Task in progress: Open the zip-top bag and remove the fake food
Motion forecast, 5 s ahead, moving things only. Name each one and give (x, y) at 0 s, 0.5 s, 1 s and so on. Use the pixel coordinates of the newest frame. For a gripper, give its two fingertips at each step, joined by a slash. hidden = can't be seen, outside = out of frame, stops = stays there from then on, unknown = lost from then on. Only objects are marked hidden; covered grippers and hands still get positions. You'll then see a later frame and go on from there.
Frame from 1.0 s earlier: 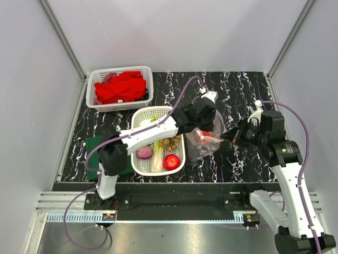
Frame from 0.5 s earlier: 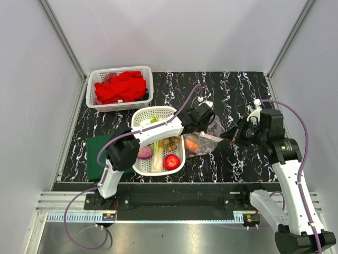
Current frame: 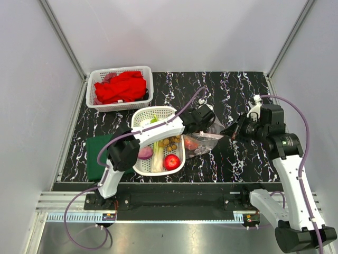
clear zip-top bag: (203, 138) (206, 130) (205, 137) (204, 141) (205, 141) (211, 118) (210, 127) (207, 133) (208, 128) (208, 123) (207, 114)
orange-red fake peach: (191, 142) (199, 136) (199, 144) (199, 149) (200, 148) (211, 126) (212, 135) (201, 135) (211, 128) (215, 120) (212, 113)
robot's left gripper: (191, 134)/(200, 138) (197, 123)/(207, 126) (195, 135)/(208, 141) (194, 142)/(208, 148) (196, 139)/(209, 145) (209, 117)/(223, 122) (208, 127)/(222, 131) (198, 125)/(213, 132) (205, 112)/(222, 111) (211, 115)/(228, 115) (202, 107)/(220, 105)
robot's right gripper: (222, 133)/(222, 133) (224, 120)/(224, 120) (223, 128)/(223, 128) (222, 131)/(222, 131) (222, 132)/(222, 132) (226, 134)/(226, 134) (231, 124)/(231, 124) (231, 118)/(231, 118) (227, 125)/(227, 125) (227, 122)/(227, 122) (221, 116)/(221, 116)

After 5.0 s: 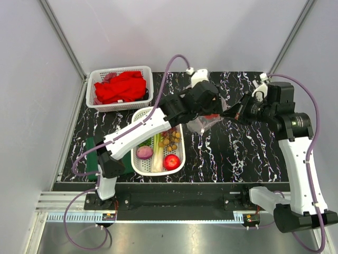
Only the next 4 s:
clear zip-top bag: (207, 114) (209, 120) (212, 133) (227, 136) (226, 135) (244, 122) (247, 119) (238, 121) (222, 123)
orange-red fake peach: (212, 113) (214, 114) (217, 120) (224, 125) (218, 113) (173, 126) (155, 126) (153, 122) hidden
robot's left gripper: (203, 106)/(221, 105) (206, 110)/(221, 102) (209, 119)/(226, 125) (217, 118)/(230, 132) (210, 106)/(225, 114) (158, 114)/(174, 116) (146, 114)/(161, 114) (146, 118)/(163, 119) (155, 119)/(173, 121)
robot's right gripper: (221, 116)/(221, 116) (220, 119)/(220, 119) (227, 120)/(227, 120) (229, 117)/(229, 117) (238, 124)/(238, 124) (257, 106)/(257, 106) (248, 102)/(248, 102) (220, 95)/(225, 98) (215, 103)/(231, 111)

